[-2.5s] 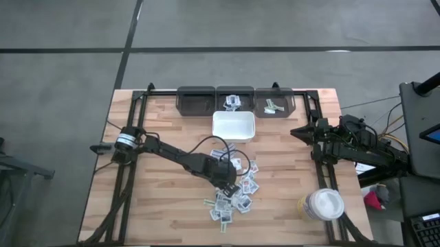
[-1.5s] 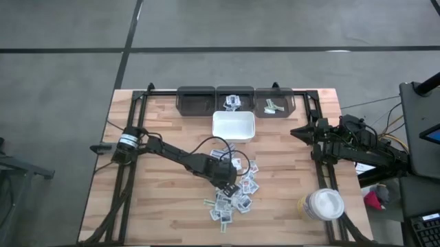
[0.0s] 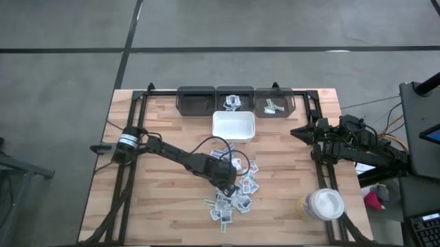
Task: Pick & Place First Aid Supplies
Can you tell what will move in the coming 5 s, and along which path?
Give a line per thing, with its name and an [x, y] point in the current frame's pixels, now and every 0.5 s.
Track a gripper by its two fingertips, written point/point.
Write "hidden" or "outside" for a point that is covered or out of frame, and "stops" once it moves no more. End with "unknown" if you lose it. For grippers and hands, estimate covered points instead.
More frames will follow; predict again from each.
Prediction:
robot's left gripper: [226, 182]/[228, 185] [236, 182]/[237, 186] [235, 183]/[236, 188] [235, 185]/[235, 189] [233, 184]/[233, 187] [235, 184]/[235, 184] [242, 182]/[242, 182] [248, 118]/[248, 118] [233, 87]/[233, 87] [232, 94]/[232, 94] [232, 99]/[232, 99]

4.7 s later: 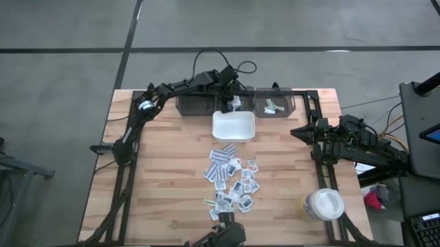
robot's left gripper: [233, 98]/[233, 98] [232, 98]/[232, 99] [222, 90]/[224, 95] [226, 121]/[228, 127] [237, 151]/[236, 158] [237, 155]/[235, 161] [238, 159]/[236, 165] [238, 162]/[236, 168] [236, 166]/[235, 170] [235, 168]/[235, 168] [235, 165]/[235, 165]

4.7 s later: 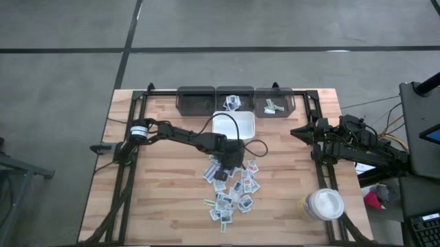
square white and blue packet: [231, 169] [234, 163] hidden hidden [230, 98] [231, 100] stops
robot's left gripper: [235, 168]/[235, 168] [238, 161]/[238, 161] [245, 115]/[245, 115] [236, 89]/[236, 89] [231, 82]/[231, 82] [231, 89]/[231, 89] [228, 96]/[228, 96] [227, 97]/[229, 98] [230, 88]/[234, 89] [242, 114]/[244, 119] [235, 163]/[237, 168]

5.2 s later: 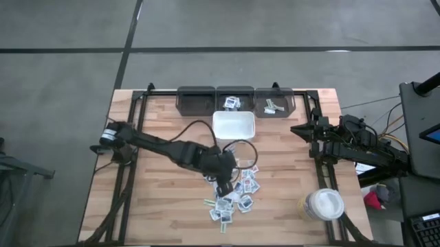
robot's left gripper: [230, 171]/[232, 176] [221, 185]/[221, 191] [225, 192]/[224, 197] [225, 200]/[223, 206] [225, 200]/[224, 205] [225, 201]/[224, 204] [224, 202]/[224, 202] [227, 200]/[227, 200] [254, 163]/[254, 163] [245, 111]/[245, 111] [233, 80]/[233, 80]

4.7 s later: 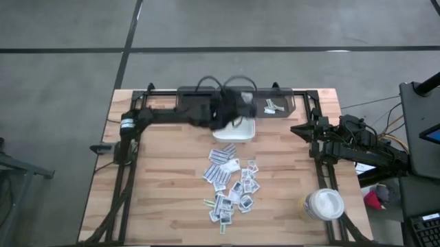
robot's left gripper: [240, 94]/[240, 94] [231, 78]/[231, 78] [234, 83]/[234, 83] [233, 85]/[233, 85] [229, 98]/[229, 98] [229, 96]/[231, 96] [238, 91]/[242, 93] [251, 131]/[253, 135] [240, 173]/[243, 177] [234, 189]/[238, 191] [225, 195]/[230, 196]

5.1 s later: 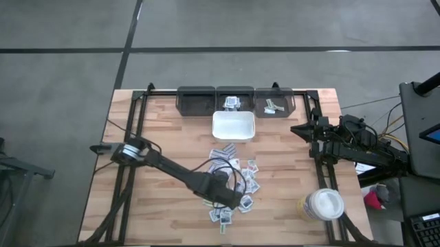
robot's left gripper: [225, 195]/[229, 197] [223, 198]/[227, 200] [222, 201]/[226, 202] [225, 197]/[225, 197] [220, 191]/[220, 191] [225, 196]/[225, 196] [229, 196]/[229, 196] [231, 195]/[231, 195] [230, 195]/[232, 196] [226, 197]/[232, 200] [221, 196]/[226, 198]

